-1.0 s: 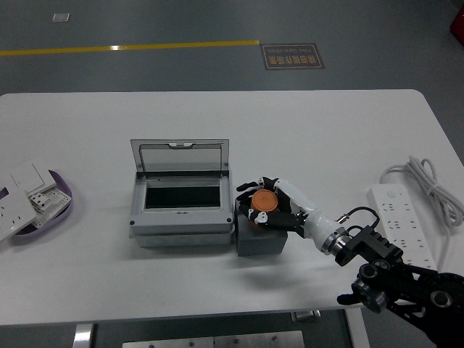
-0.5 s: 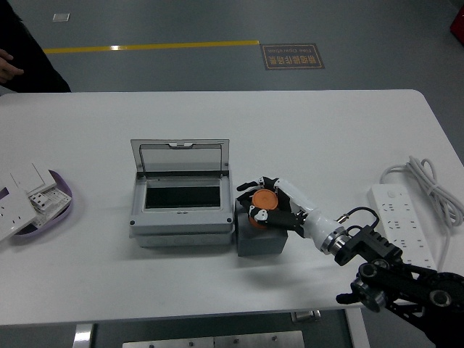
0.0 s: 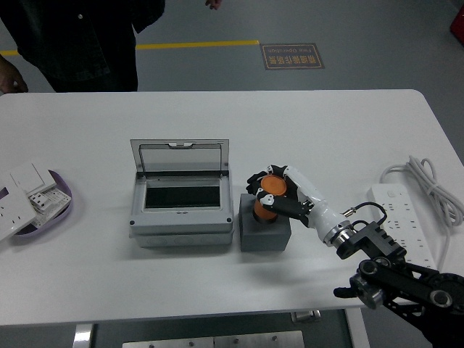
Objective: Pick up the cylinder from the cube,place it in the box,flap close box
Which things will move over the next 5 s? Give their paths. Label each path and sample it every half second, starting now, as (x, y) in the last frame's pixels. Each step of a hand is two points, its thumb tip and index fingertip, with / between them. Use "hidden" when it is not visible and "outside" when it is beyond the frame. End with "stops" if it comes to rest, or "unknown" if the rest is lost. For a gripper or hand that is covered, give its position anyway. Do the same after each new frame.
orange cylinder: (269, 197) (212, 177) (198, 185) (191, 194) (188, 197) (186, 197) (186, 200) hidden (165, 198) stops
transparent box lid: (181, 157) (181, 157) (181, 157) (181, 157) (181, 157) (181, 157) (181, 157) (181, 158) (181, 162) (181, 171) (187, 187)
black and white robot hand: (257, 191)/(248, 181) (189, 181)/(178, 171) (168, 189)/(161, 179) (163, 203)/(156, 181) (161, 206)/(149, 180) (157, 203)/(148, 170) (157, 163)/(154, 126) (164, 140)/(164, 105) (171, 155)/(172, 124) (180, 180)/(180, 150) (190, 198)/(191, 169)
human hand on the left: (26, 91)/(19, 96) (88, 88)/(80, 92) (126, 101)/(123, 117) (151, 133)/(133, 167) (158, 140)/(134, 178) (158, 140)/(135, 178) (158, 134)/(135, 172) (159, 133)/(136, 171) (159, 144)/(133, 181) (159, 149)/(132, 181) (128, 118)/(113, 146)
human hand on the right: (207, 4)/(216, 9) (204, 100)/(225, 116) (210, 135)/(231, 162) (211, 140)/(232, 172) (212, 140)/(231, 173) (212, 140)/(231, 173) (200, 160)/(209, 186) (201, 177)/(191, 202) (225, 154)/(228, 177) (213, 145)/(231, 175) (217, 141)/(235, 159)

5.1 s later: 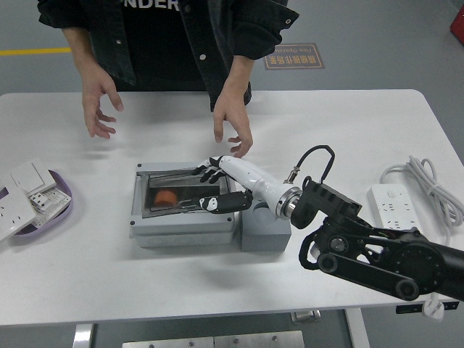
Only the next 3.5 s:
black and white robot hand: (192, 201)/(193, 173) (272, 136)/(275, 115) (357, 103)/(362, 85) (389, 106)/(397, 81) (406, 108)/(416, 82) (412, 108)/(422, 81) (415, 107)/(425, 81) (417, 105)/(427, 79)
human hand on the left: (120, 109)/(109, 137) (22, 46)/(28, 67) outside outside outside outside outside outside
human hand on the right: (218, 141)/(236, 156) (133, 94)/(144, 102) outside outside outside outside outside outside

